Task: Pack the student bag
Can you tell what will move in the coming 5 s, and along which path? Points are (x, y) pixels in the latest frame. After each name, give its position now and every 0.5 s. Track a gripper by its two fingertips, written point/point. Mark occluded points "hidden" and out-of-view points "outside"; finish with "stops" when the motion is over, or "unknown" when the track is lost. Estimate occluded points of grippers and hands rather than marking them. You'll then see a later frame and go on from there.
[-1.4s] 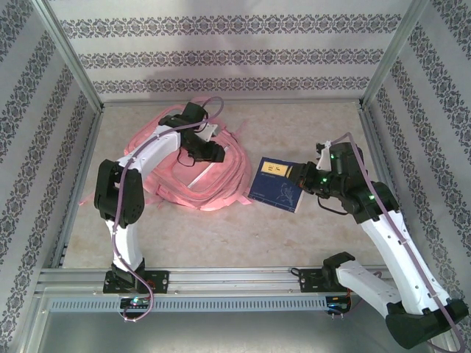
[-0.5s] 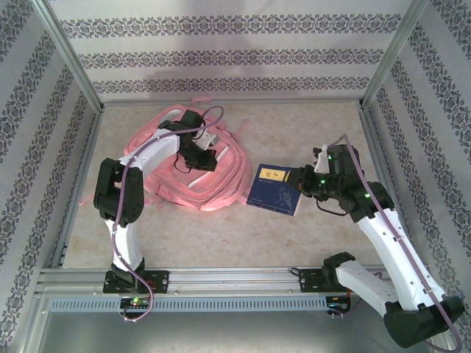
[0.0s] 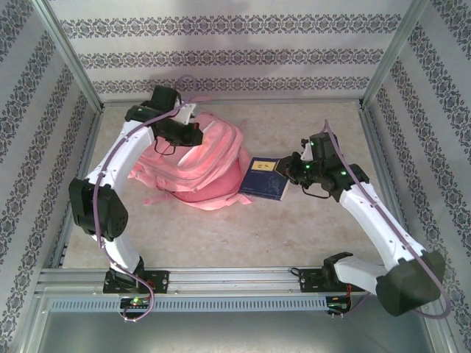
pink backpack: (190, 160) (190, 160) (191, 161) (191, 162) (191, 162) (189, 163) (189, 163) (189, 163) (189, 163) (191, 163) (203, 163)
dark blue book: (266, 179) (253, 168) (240, 157) (227, 146) (226, 148) (213, 160) (207, 159) (200, 159) (196, 159) hidden hidden
yellow book: hidden hidden hidden (209, 174) (208, 173) (201, 178) (203, 178) (204, 177) (207, 176) (212, 174) (221, 171)
robot's left gripper: (202, 142)/(202, 142) (199, 141)/(201, 141) (201, 149)/(215, 149) (205, 148)/(221, 153) (206, 145)/(206, 145) (185, 137)/(185, 137) (187, 137)/(187, 137) (189, 135)/(189, 135) (197, 146)/(197, 146) (227, 173)/(228, 173) (257, 170)/(257, 170)
robot's right gripper: (276, 169)/(278, 170) (249, 148)/(250, 150) (233, 135)/(233, 137) (226, 134)/(226, 136) (228, 138)/(228, 140) (223, 151)/(224, 153) (204, 147)/(205, 148) (197, 140)/(208, 151) (235, 153)/(246, 160) (269, 171)/(282, 176) (278, 183)/(292, 187)

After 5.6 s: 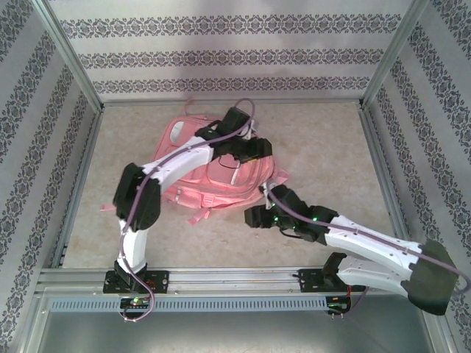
robot's left gripper: (258, 157)/(270, 153) (192, 137)/(206, 130) (179, 148)/(194, 141) (179, 148)/(194, 141) (171, 166)/(187, 155) (160, 209)/(169, 196) (169, 201)/(176, 189) (168, 203)/(175, 193) (173, 193)/(173, 193) stops
robot's right gripper: (246, 214)/(259, 211) (210, 221)/(222, 219) (202, 212)/(212, 212) (205, 212)/(211, 212) (209, 212)/(210, 212) (212, 212)/(213, 212) (212, 212)/(213, 212) (212, 213)/(213, 213) (214, 211)/(214, 211) (219, 211)/(220, 211) (215, 214)/(218, 213)

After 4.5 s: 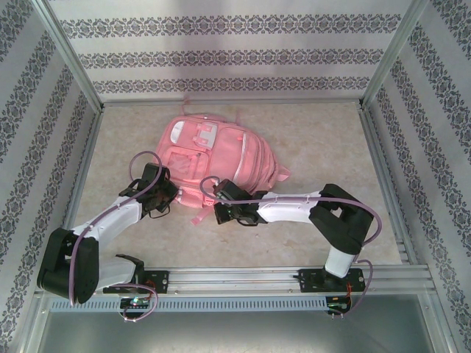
pink backpack: (214, 162) (214, 162) (214, 162) (214, 162) (217, 160) (224, 159) (235, 165) stops
robot's left gripper: (172, 192)/(172, 192) (171, 192)/(171, 192) (170, 192)/(171, 191) (170, 190)/(170, 190) (169, 188)/(169, 188) (171, 169)/(180, 163) (176, 176)/(185, 168) (195, 190)/(201, 183) (199, 191)/(201, 188) stops
robot's right gripper: (219, 211)/(220, 210) (215, 214)/(218, 213) (216, 215)/(218, 215) (222, 216)/(223, 216) (245, 213)/(246, 213) (233, 216)/(234, 216) (211, 217)/(212, 217) (210, 217)/(211, 217) (210, 217)/(211, 216) (218, 222)/(219, 221) (236, 227)/(236, 226)

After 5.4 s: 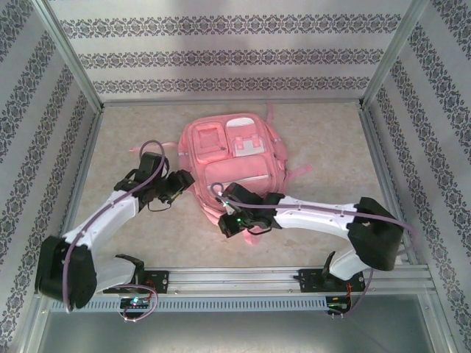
robot's left gripper: (182, 191)/(192, 182) (185, 211)/(191, 205) (187, 209)/(189, 207) (185, 204)/(187, 202) (191, 209)/(199, 200) (194, 218)/(201, 210) (197, 224)/(203, 216) (199, 215)/(199, 215) (189, 208)/(189, 208) (186, 203)/(186, 203) (183, 181)/(185, 179)
robot's right gripper: (222, 228)/(223, 228) (199, 226)/(199, 226) (207, 231)/(208, 230) (234, 237)/(235, 237) (227, 236)/(228, 235) (224, 235)/(225, 235) (222, 235)/(223, 235) (225, 237)/(226, 237) (239, 231)/(240, 231) (250, 223)/(251, 223) (236, 219)/(237, 219)

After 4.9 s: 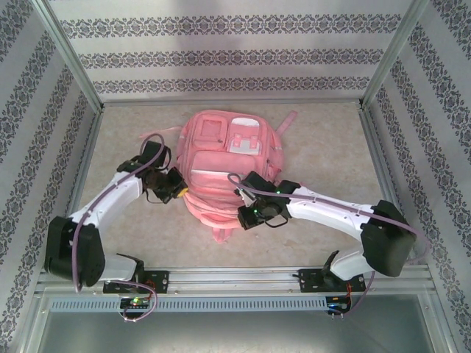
pink backpack: (228, 168) (227, 161) (226, 157) (226, 157) (226, 157) (227, 160) (229, 164) (230, 169) (232, 176) (235, 183) (235, 184)
robot's left gripper: (185, 190)/(185, 190) (169, 176)/(180, 164) (183, 201)/(193, 189) (193, 195)/(195, 193) (193, 191)/(193, 191) (189, 189)/(189, 189) (189, 188)/(189, 188) (205, 203)/(205, 203) (229, 232)/(234, 231) (226, 233)/(244, 232) (177, 163)/(205, 167)
robot's right gripper: (243, 222)/(244, 222) (208, 204)/(209, 204) (207, 205)/(207, 204) (210, 207)/(211, 207) (222, 204)/(222, 204) (239, 197)/(240, 197) (262, 188)/(264, 188) (269, 178)/(284, 179) (295, 189)/(310, 190) (290, 187)/(318, 188) (283, 166)/(312, 162)

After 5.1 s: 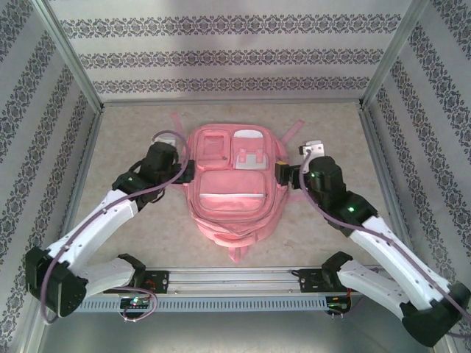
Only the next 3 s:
robot's left gripper: (161, 163)/(190, 165) (131, 182)/(156, 178) (141, 166)/(166, 166) stops
robot's right gripper: (281, 163)/(310, 158) (299, 165)/(326, 163) (313, 167)/(337, 170) (306, 155)/(331, 157) (304, 159)/(328, 158) stops

